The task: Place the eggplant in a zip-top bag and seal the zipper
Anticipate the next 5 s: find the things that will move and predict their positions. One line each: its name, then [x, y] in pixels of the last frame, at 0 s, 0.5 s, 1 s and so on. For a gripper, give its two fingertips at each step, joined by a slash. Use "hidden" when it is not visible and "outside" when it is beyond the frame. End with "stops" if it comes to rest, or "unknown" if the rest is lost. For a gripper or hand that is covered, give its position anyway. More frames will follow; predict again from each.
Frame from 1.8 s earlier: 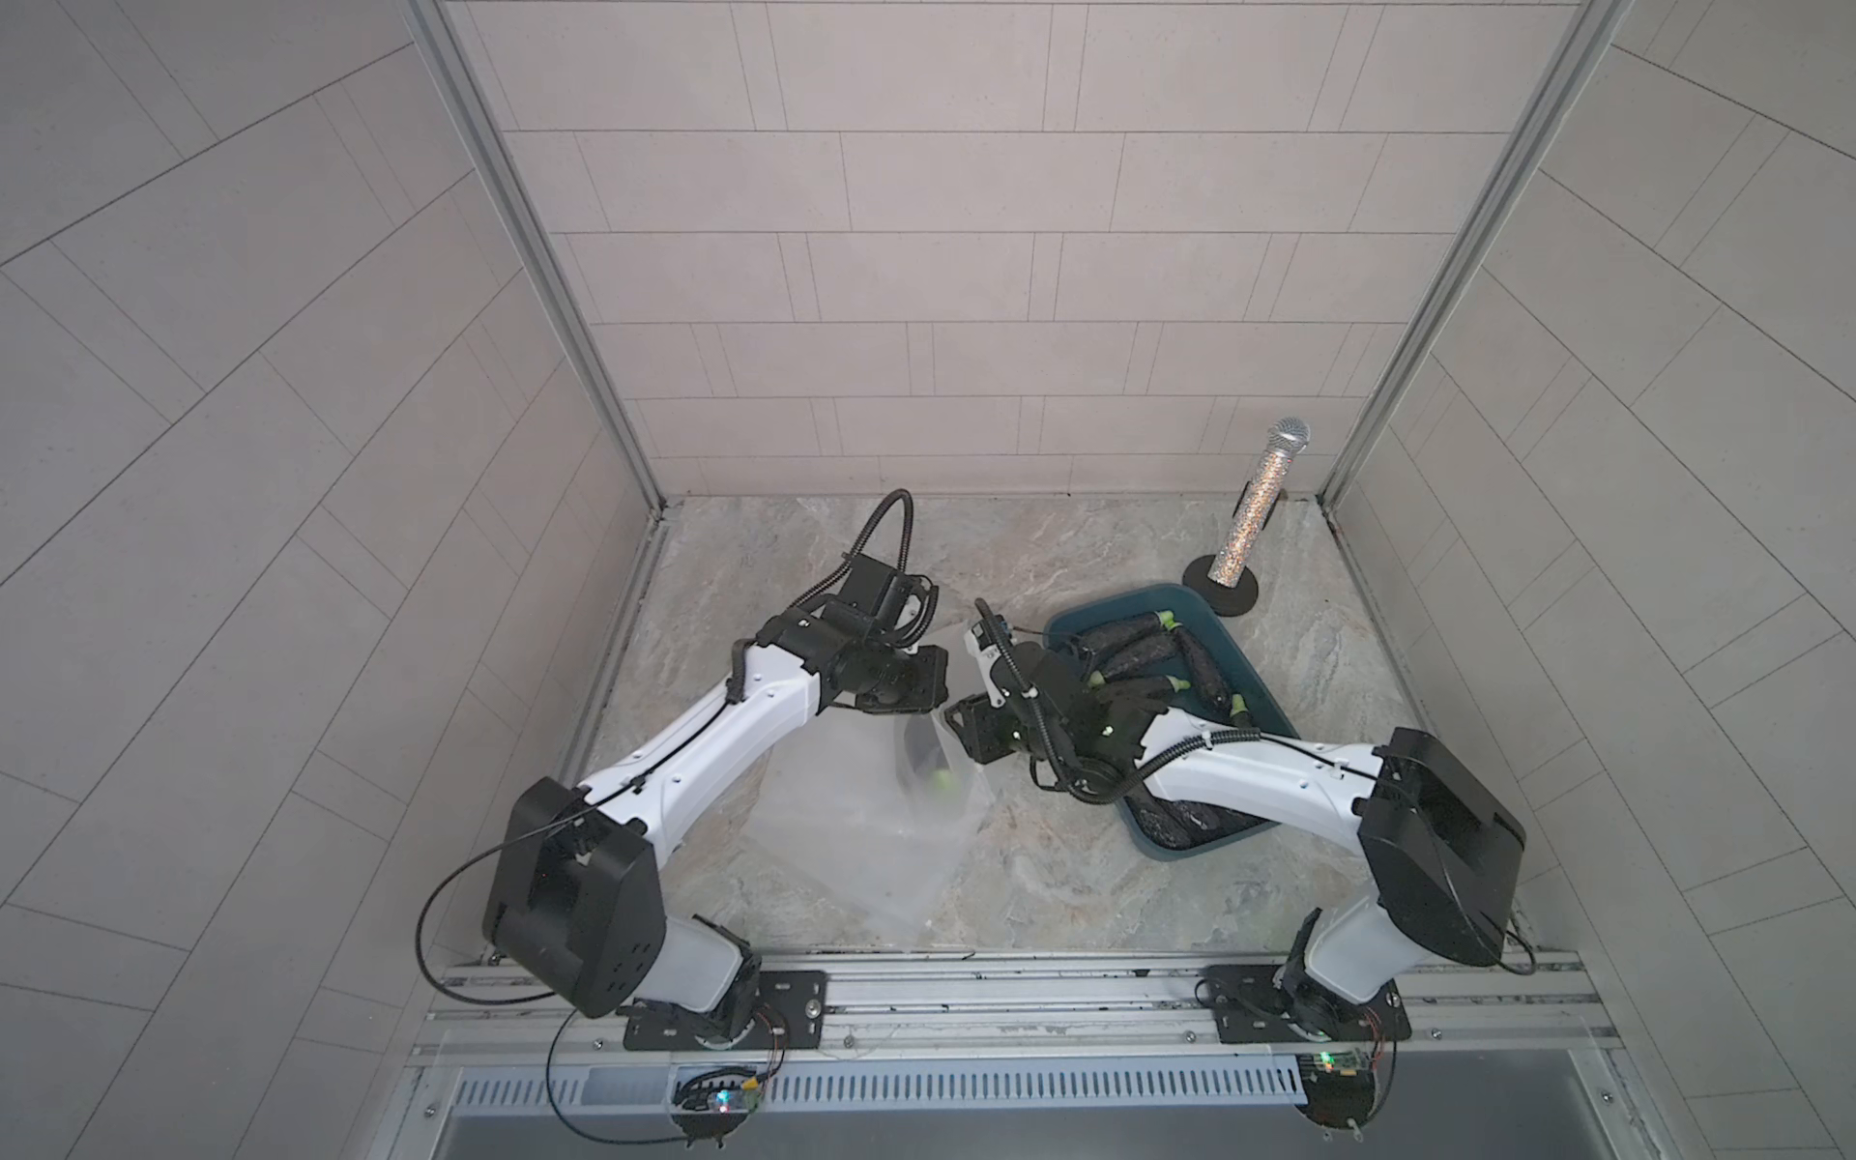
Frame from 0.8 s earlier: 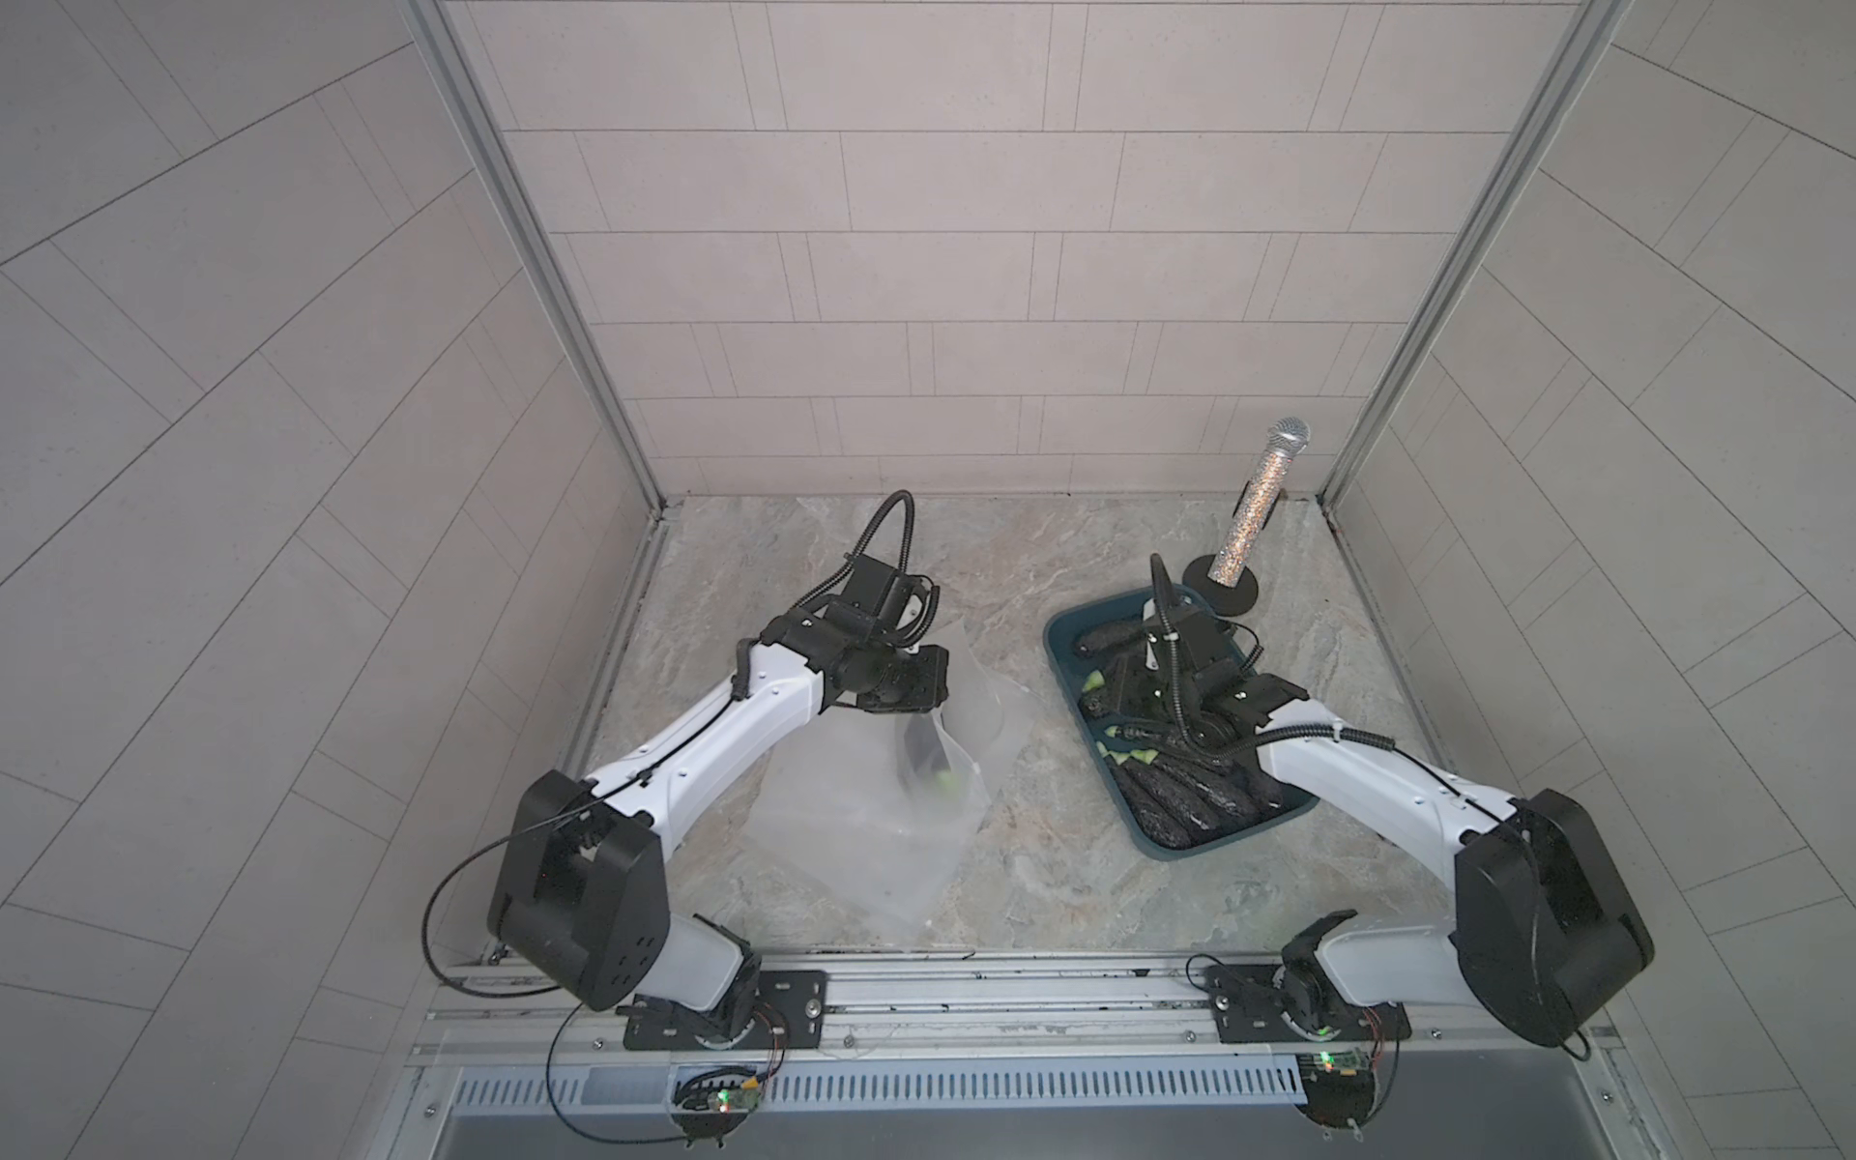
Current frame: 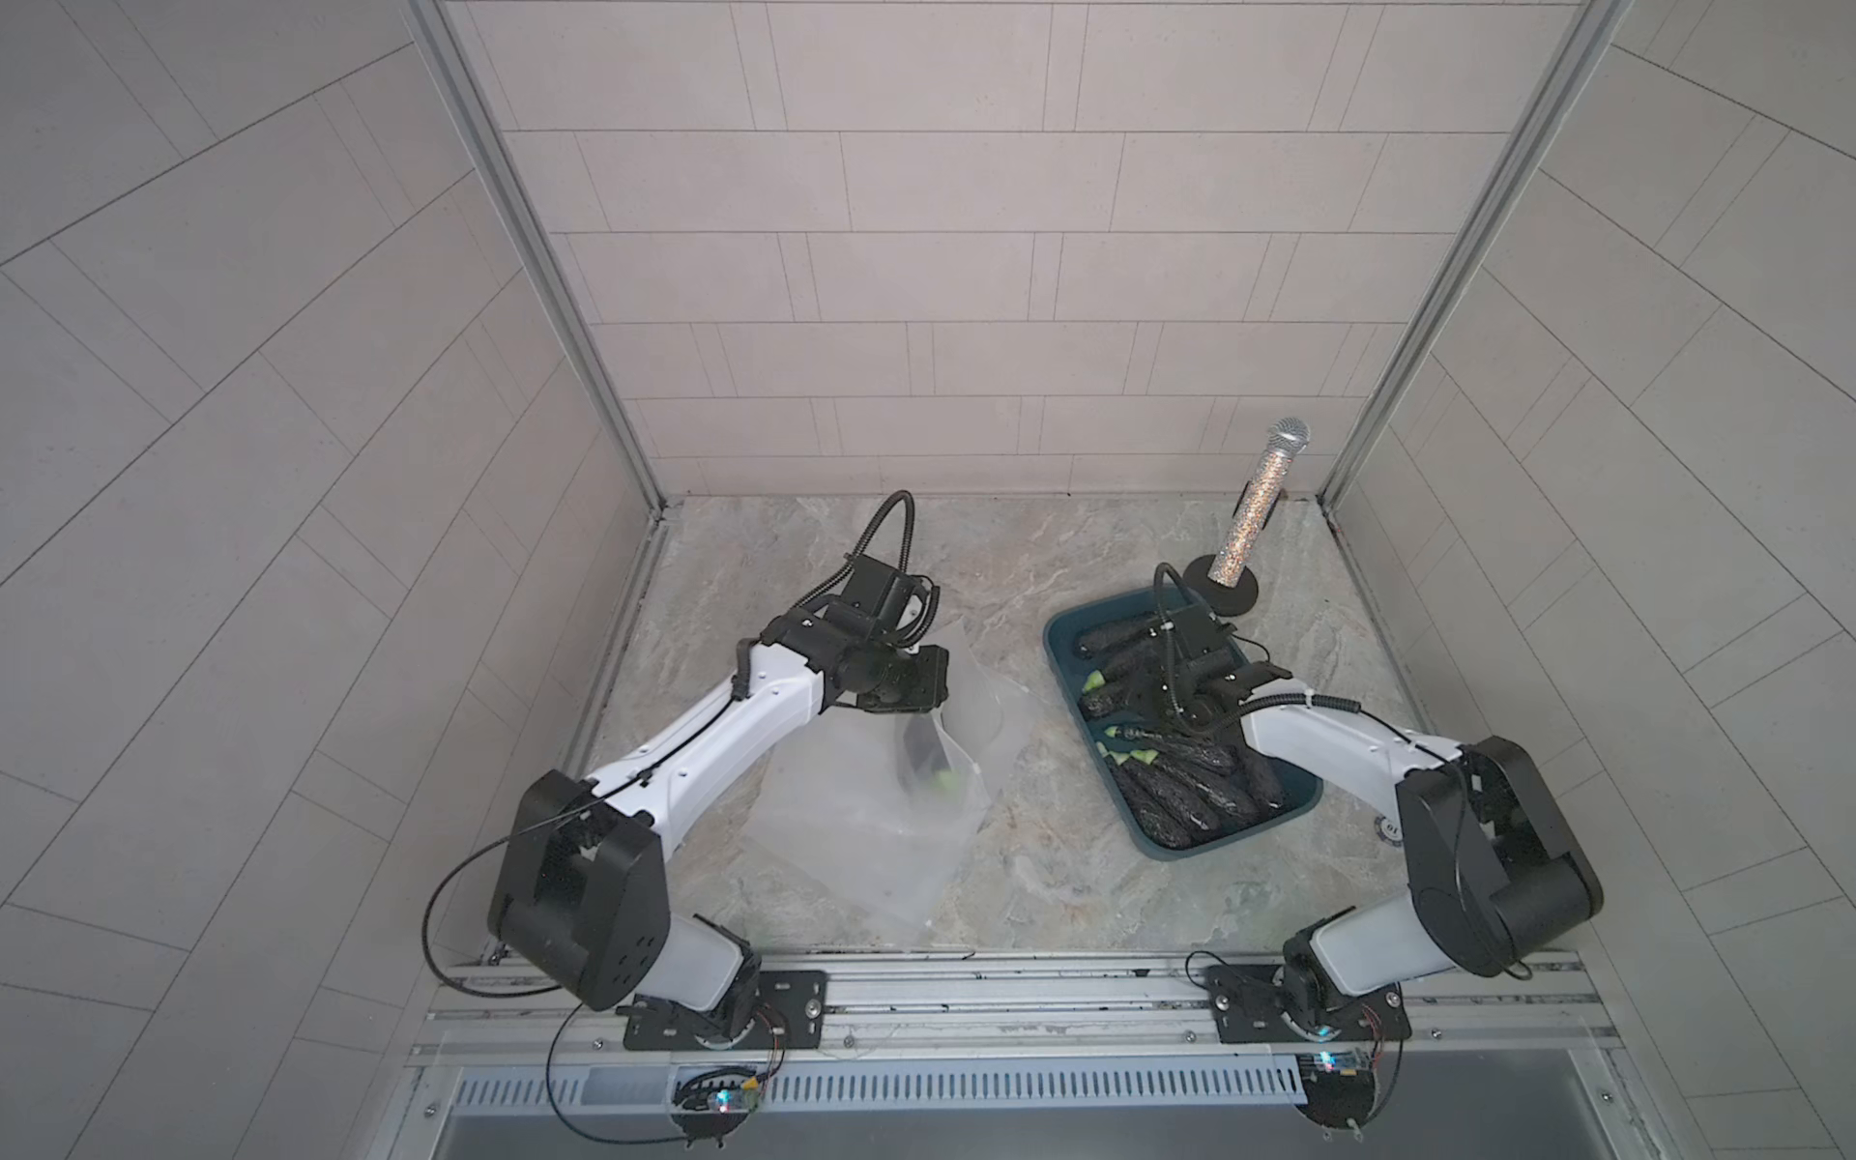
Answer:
dark eggplant with green stem: [925, 751] [925, 751] [925, 751] [925, 751] [925, 751] [925, 751] [923, 751] [922, 751] [916, 750] [906, 749] [884, 746]
dark eggplant with green stem: [1137, 690] [1137, 690] [1137, 690] [1134, 687] [1119, 663] [1050, 664] [986, 682] [969, 702] [958, 716] [940, 725] [910, 736]
right gripper: [1111, 673]/[1122, 705] [1114, 676]/[1125, 705] [1117, 679]/[1129, 705] [1119, 679]/[1131, 702] [1108, 657]/[1122, 678] [1041, 662]/[1050, 686] [977, 687]/[983, 712] [956, 708]/[966, 729] [948, 713]/[958, 734] [938, 713]/[945, 736] [927, 712]/[933, 737]

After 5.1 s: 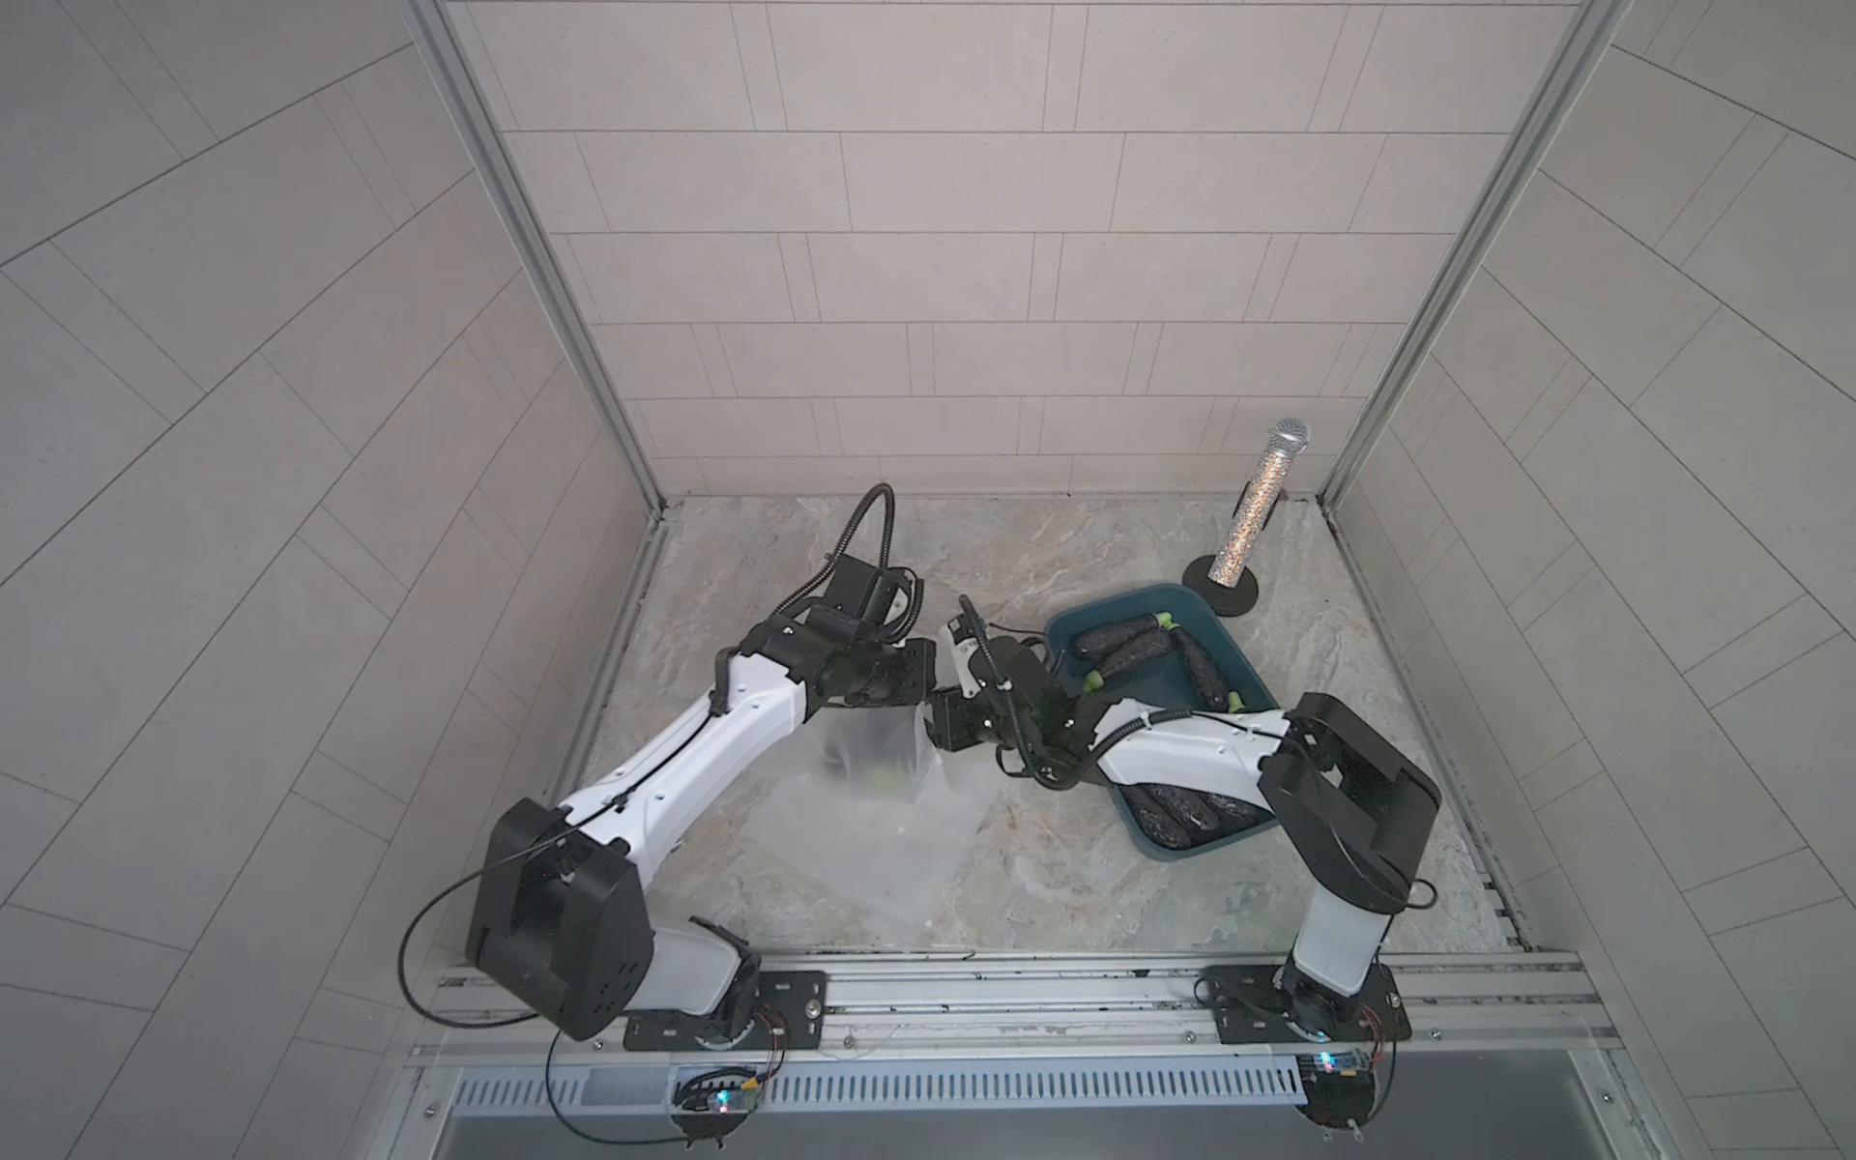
dark eggplant with green stem: [1131, 658] [1131, 658] [1131, 658] [1131, 658] [1129, 651] [1132, 649] [1140, 652] [1067, 681] [995, 710] [966, 727] [941, 719]
right gripper: [925, 710]/[931, 737] [940, 681]/[960, 710] [1070, 665]/[1082, 690] [1118, 652]/[1131, 675] [1120, 642]/[1135, 663] [1124, 640]/[1140, 660] [1128, 644]/[1146, 664] [1061, 683]/[1076, 702] [995, 722]/[1006, 739] [966, 726]/[975, 746] [938, 712]/[944, 733]

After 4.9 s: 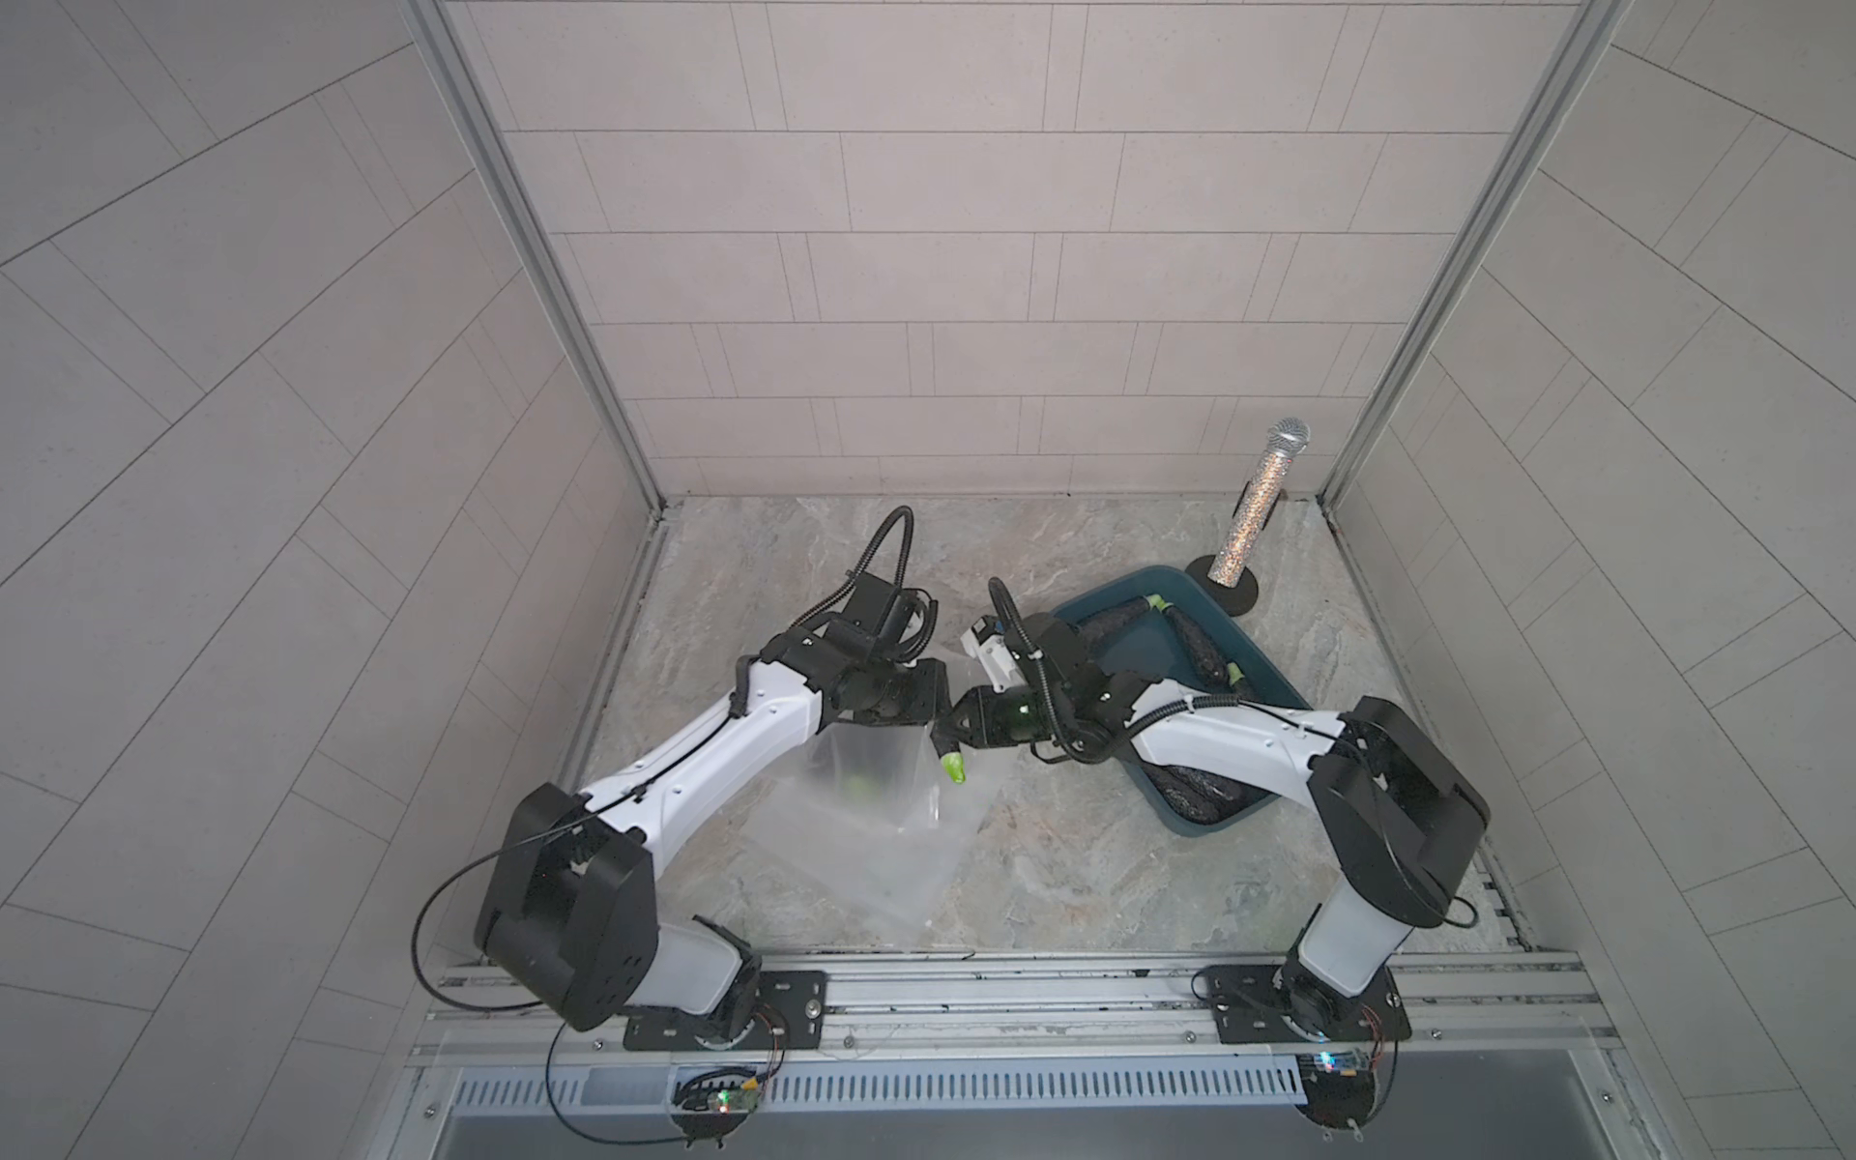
translucent zip-top bag: [873, 760] [873, 760] [867, 754] [865, 752] [863, 750] [861, 748] [861, 748] [863, 747] [870, 741] [896, 713] [933, 648]
dark eggplant with green stem: [855, 748] [853, 745] [844, 739] [839, 737] [834, 734] [829, 731] [829, 731] [830, 730] [835, 726] [855, 710] [908, 665]
dark eggplant with green stem: [887, 748] [885, 745] [876, 739] [872, 737] [868, 734] [864, 731] [864, 731] [865, 730] [869, 726] [887, 710] [931, 656]
dark eggplant with green stem: [942, 722] [937, 705] [931, 705] [921, 709] [912, 712] [902, 716] [896, 719] [897, 719] [901, 718] [914, 710] [948, 663]
left gripper: [942, 708]/[937, 716] [940, 708]/[934, 716] [934, 702]/[928, 710] [930, 696]/[924, 705] [926, 690]/[920, 699] [922, 684]/[916, 693] [923, 684]/[917, 692] [927, 681]/[921, 689] [933, 674]/[927, 683] [931, 658]/[925, 676] [961, 702]/[947, 719]
right gripper: [940, 716]/[945, 737] [934, 696]/[937, 716] [928, 696]/[931, 716] [924, 702]/[928, 722] [920, 708]/[925, 728] [916, 713]/[922, 734] [926, 703]/[935, 724] [955, 684]/[967, 700] [946, 686]/[957, 701] [977, 664]/[986, 679] [1012, 636]/[1019, 648]

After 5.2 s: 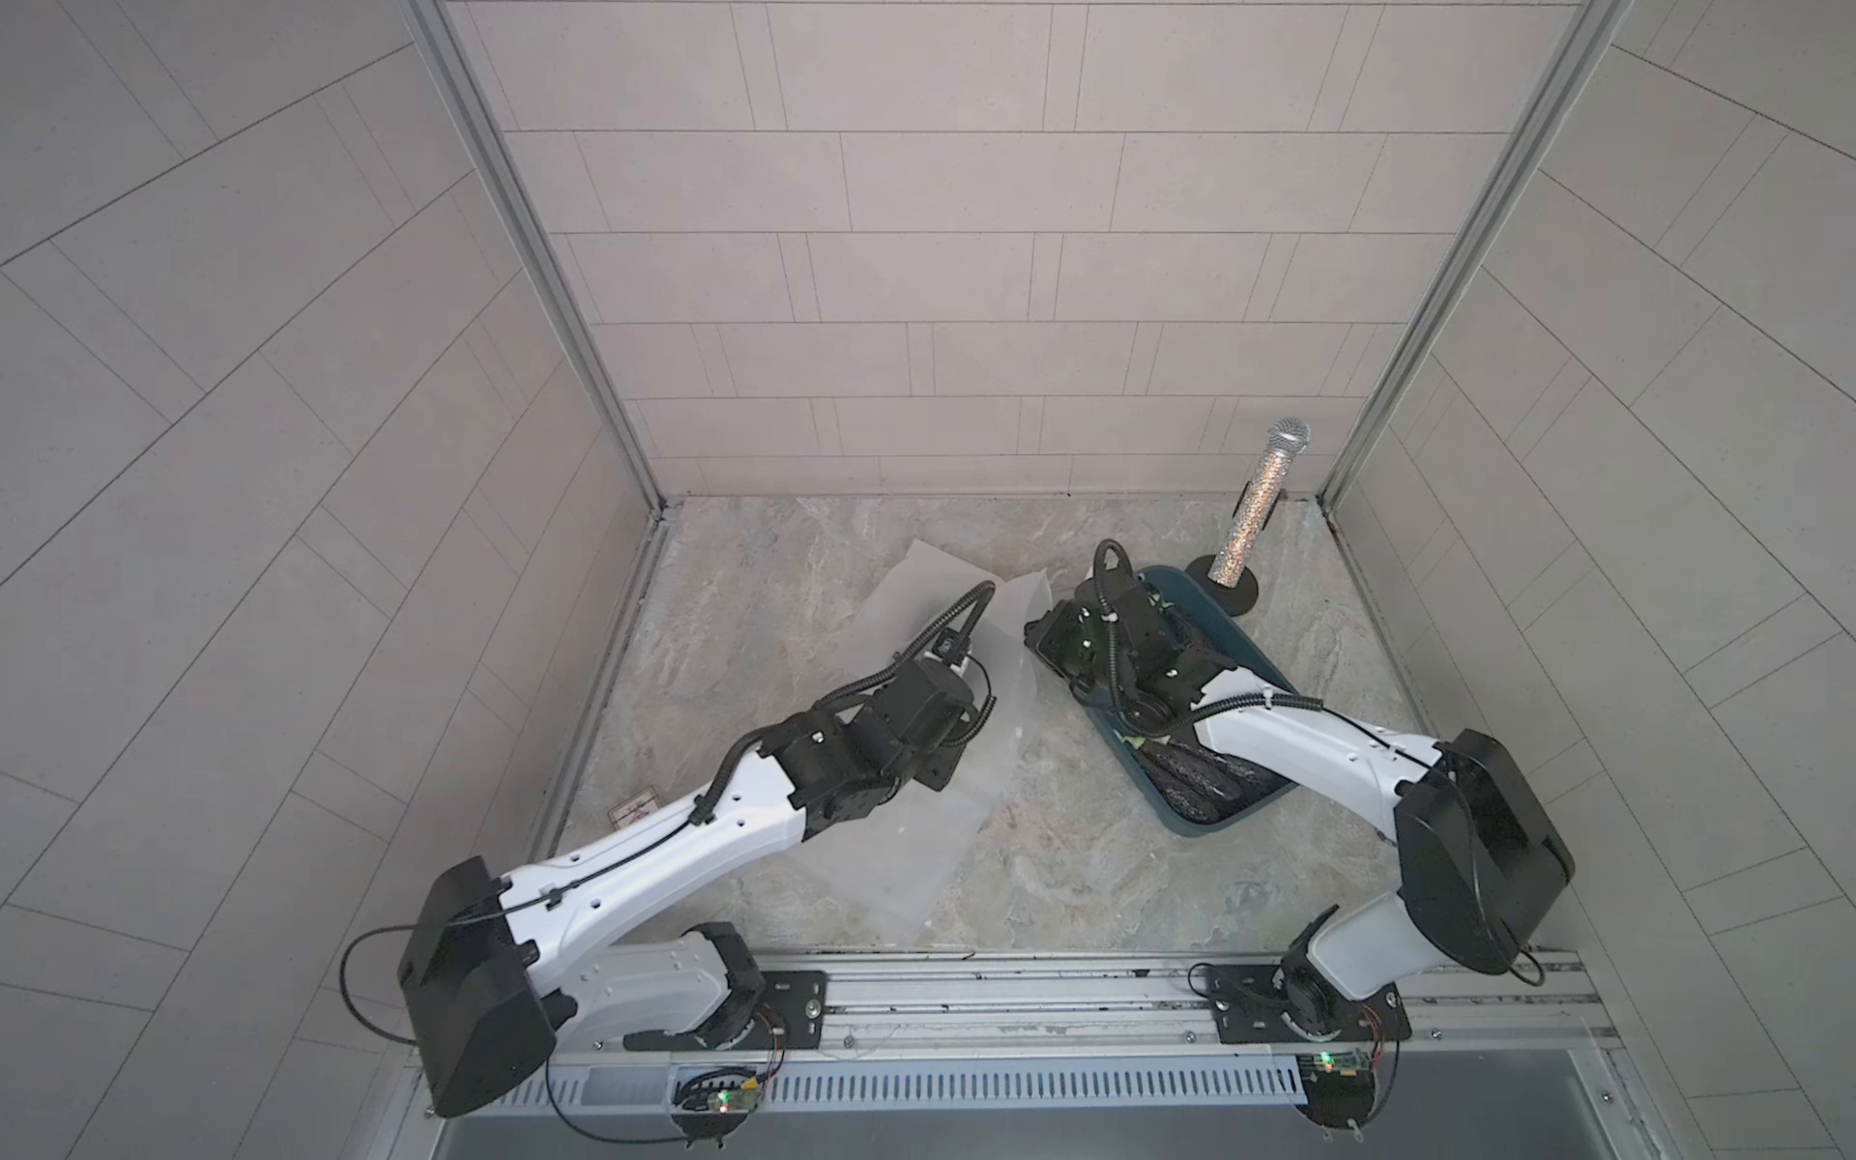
left gripper: [971, 716]/[954, 734] [997, 758]/[973, 755] [991, 722]/[960, 721] [973, 710]/[944, 705] [904, 640]/[897, 651] [929, 651]/[923, 660] [939, 666]/[933, 675] [941, 673]/[935, 681] [938, 673]/[932, 681] [932, 664]/[926, 673] [917, 645]/[912, 654]
right gripper: [1024, 626]/[1030, 638] [1032, 615]/[1038, 626] [1030, 613]/[1036, 624] [1030, 620]/[1035, 629] [1010, 615]/[1014, 624] [1020, 604]/[1023, 615] [976, 644]/[979, 653] [948, 666]/[951, 674] [941, 664]/[944, 673] [940, 660]/[942, 668] [961, 648]/[964, 656]

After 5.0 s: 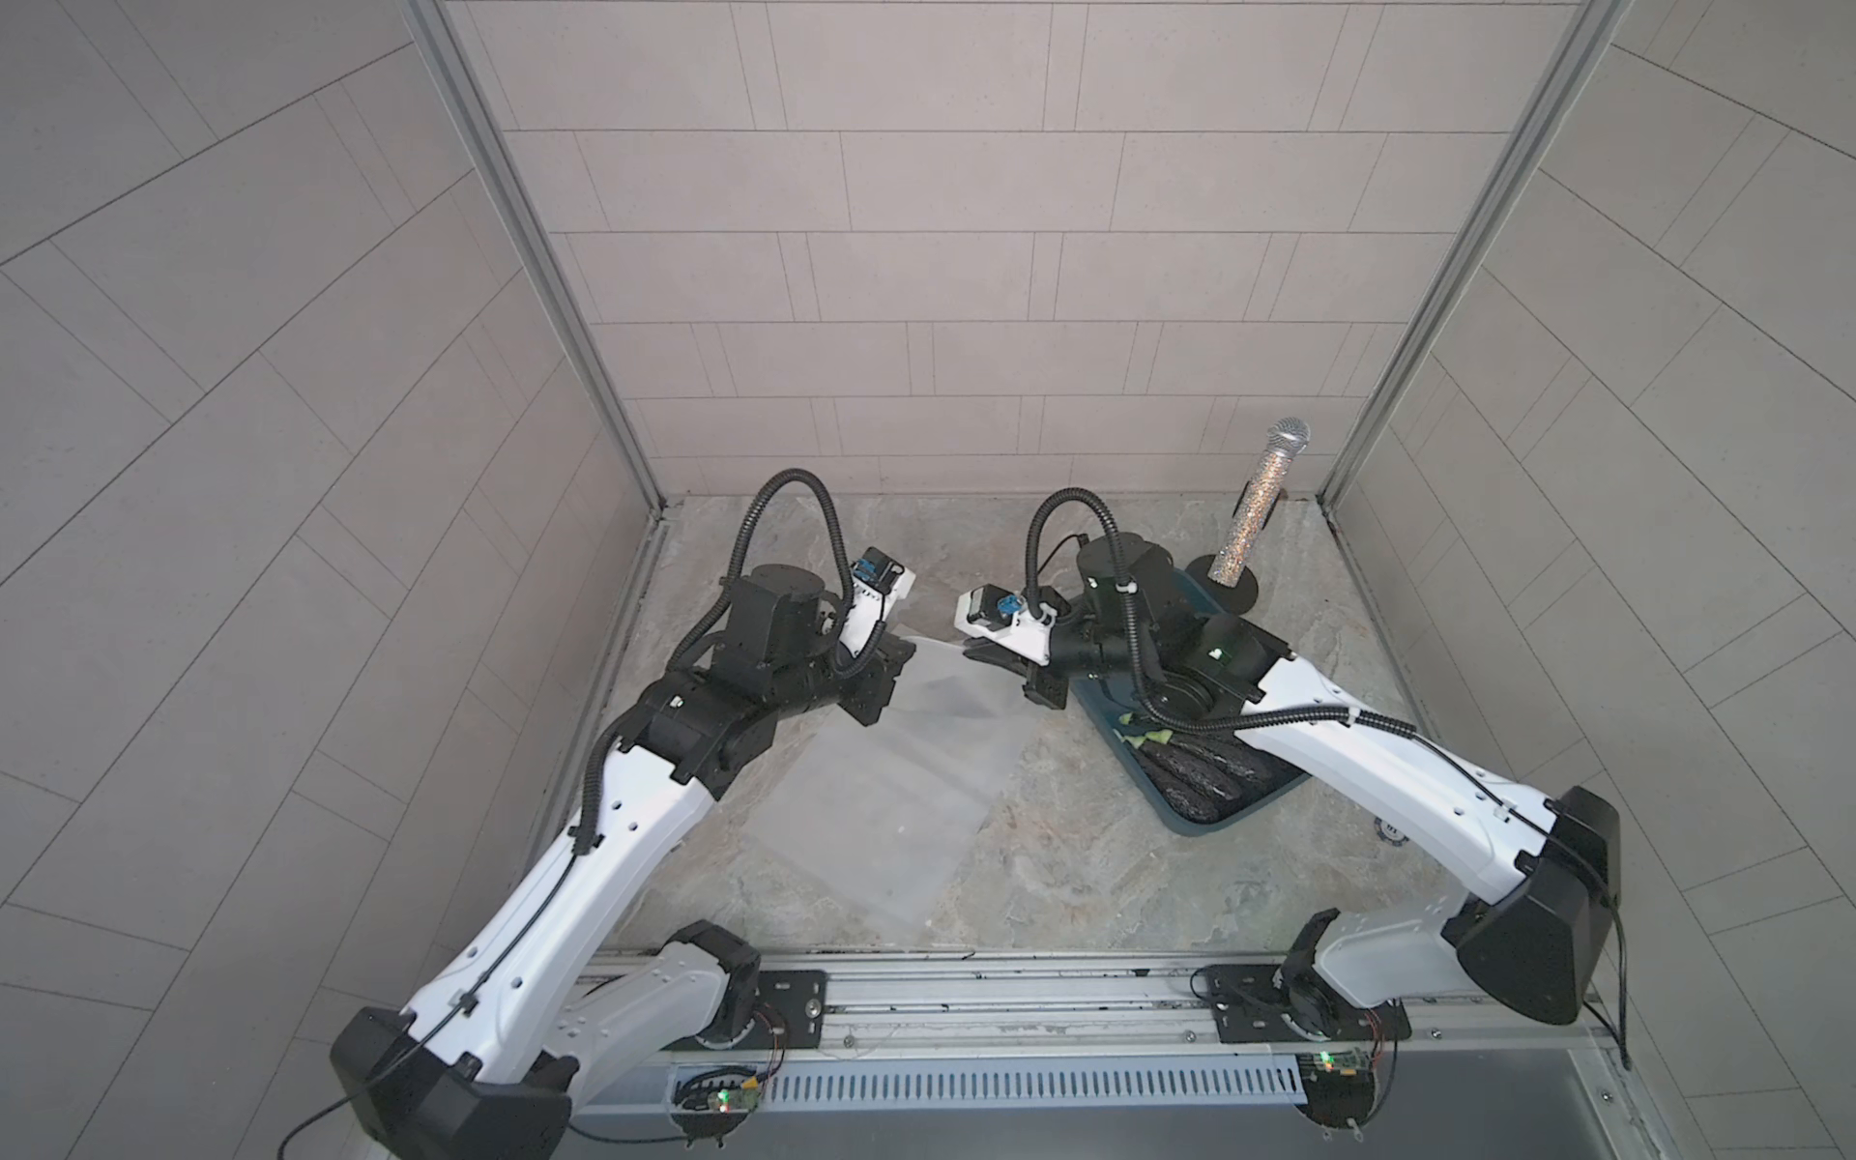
translucent zip-top bag: [951, 641] [966, 661] [971, 652] [973, 651] [971, 645] [963, 635] [955, 625] [951, 622] [946, 617] [929, 591] [907, 591]
dark eggplant with green stem: [971, 661] [977, 693] [977, 687] [977, 685] [973, 682] [963, 677] [952, 672] [948, 670] [947, 666] stops
left gripper: [916, 644]/[911, 652] [905, 623]/[899, 632] [899, 612]/[893, 621] [895, 610]/[890, 619] [890, 605]/[885, 614] [883, 594]/[879, 605] [876, 584]/[873, 595] [875, 580]/[872, 592] [871, 577]/[868, 588] [836, 539]/[833, 551] [803, 536]/[800, 548]
right gripper: [963, 647]/[966, 655] [1021, 623]/[1024, 632] [1061, 606]/[1064, 615] [1071, 601]/[1073, 609] [1075, 600]/[1078, 611] [1073, 608]/[1077, 622] [1071, 615]/[1076, 633] [1042, 609]/[1050, 626] [1017, 586]/[1022, 597] [1005, 539]/[1008, 548] [973, 527]/[977, 535]

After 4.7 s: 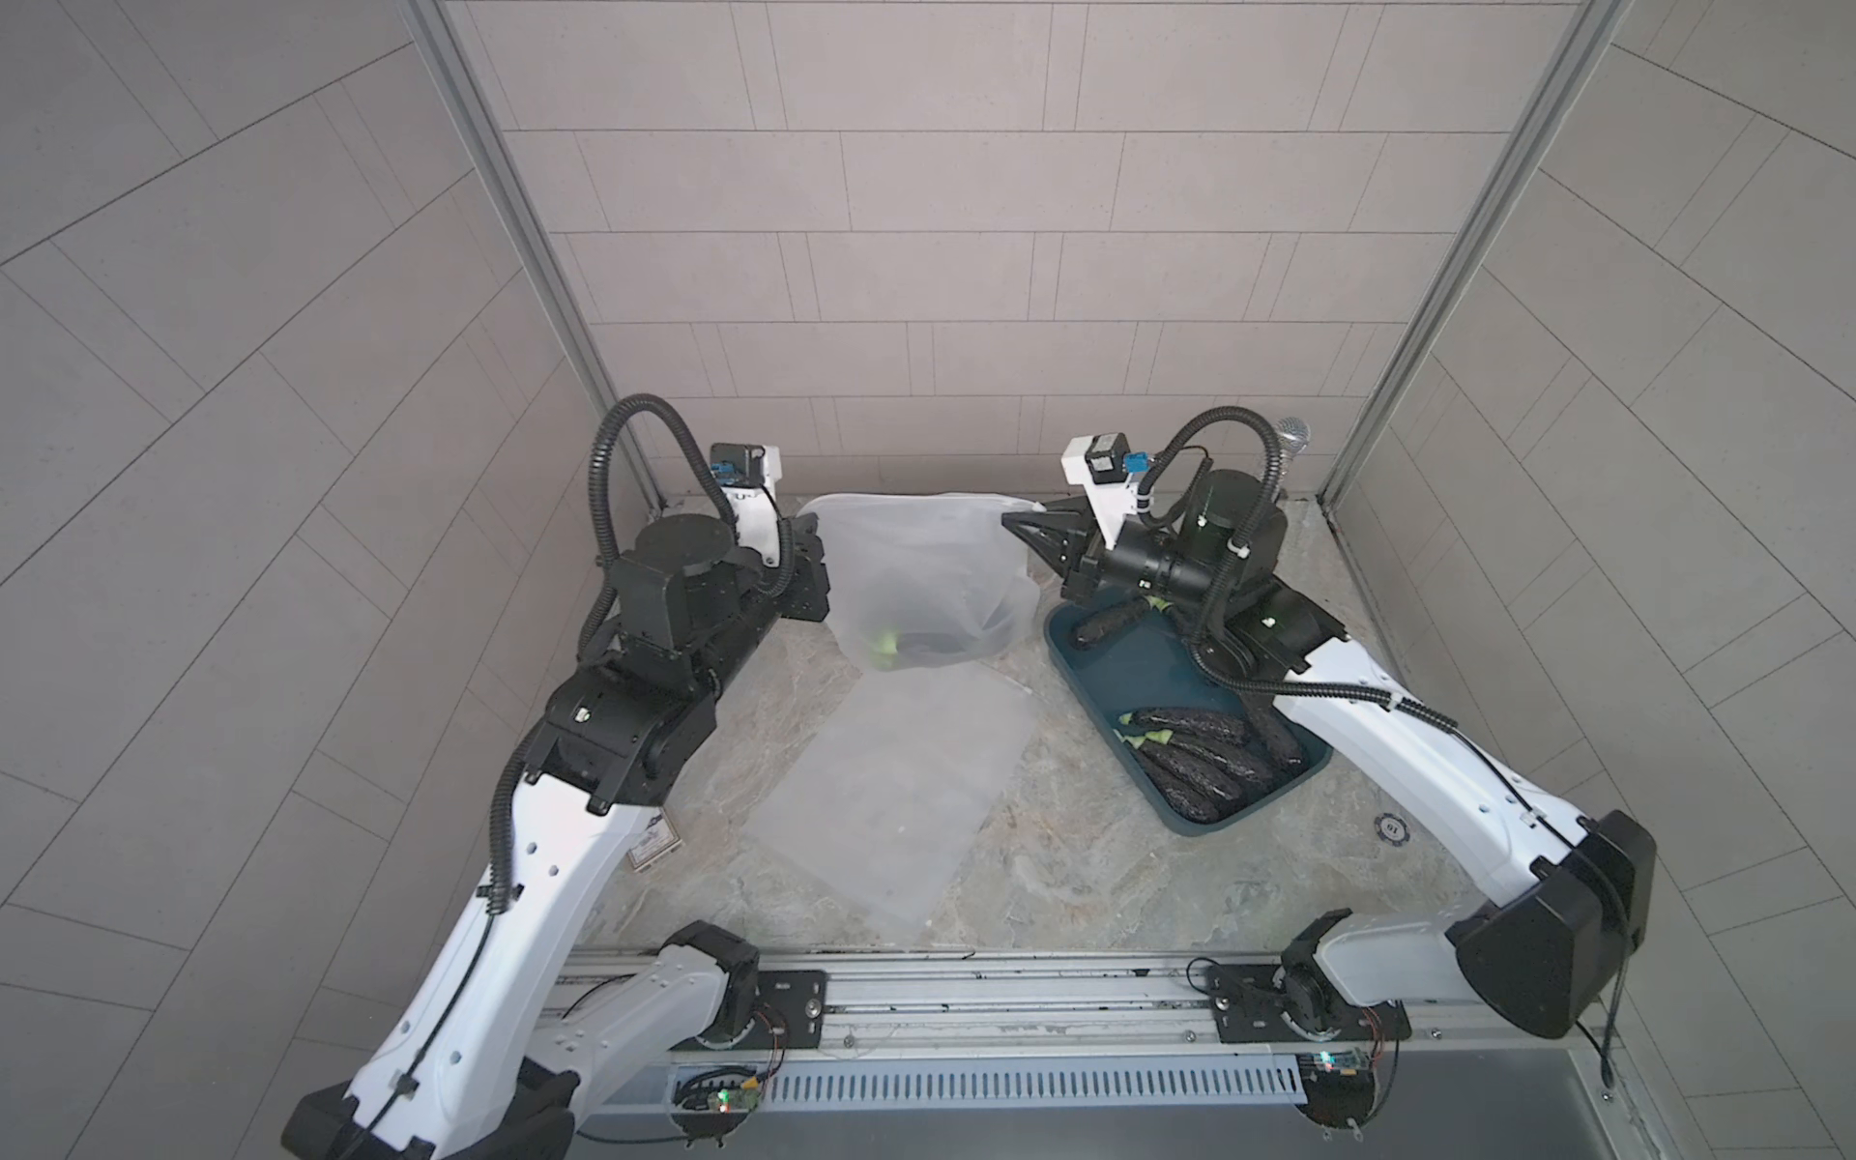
translucent zip-top bag: [919, 577] [899, 600] [878, 623] [849, 631] [811, 621] [803, 625] [803, 623] [803, 625] [801, 625] [796, 621] [786, 611]
dark eggplant with green stem: [928, 638] [920, 664] [911, 690] [892, 706] [839, 682] [821, 673] [822, 675] [822, 680] [818, 681] [810, 677] [801, 668]
dark eggplant with green stem: [937, 629] [926, 654] [916, 679] [892, 693] [834, 669] [816, 663] [819, 666] [820, 671] [815, 672] [807, 668] [798, 659]
dark eggplant with green stem: [940, 647] [930, 672] [921, 696] [901, 714] [848, 695] [829, 683] [831, 684] [832, 688] [828, 689] [819, 685] [810, 676]
left gripper: [815, 516]/[812, 528] [795, 549]/[792, 561] [776, 582]/[773, 594] [754, 606]/[750, 617] [746, 571]/[737, 579] [799, 576]/[789, 589] [850, 615]/[839, 632] [854, 628]/[841, 642] [857, 635]/[844, 649] [849, 678]/[831, 689] [843, 658]/[826, 669]
right gripper: [1001, 516]/[1003, 525] [955, 534]/[959, 543] [909, 551]/[914, 560] [868, 574]/[877, 584] [886, 602]/[901, 617] [916, 621]/[929, 637] [931, 631]/[943, 647] [939, 632]/[951, 649] [946, 637]/[958, 654] [955, 642]/[966, 659] [957, 647]/[970, 665]

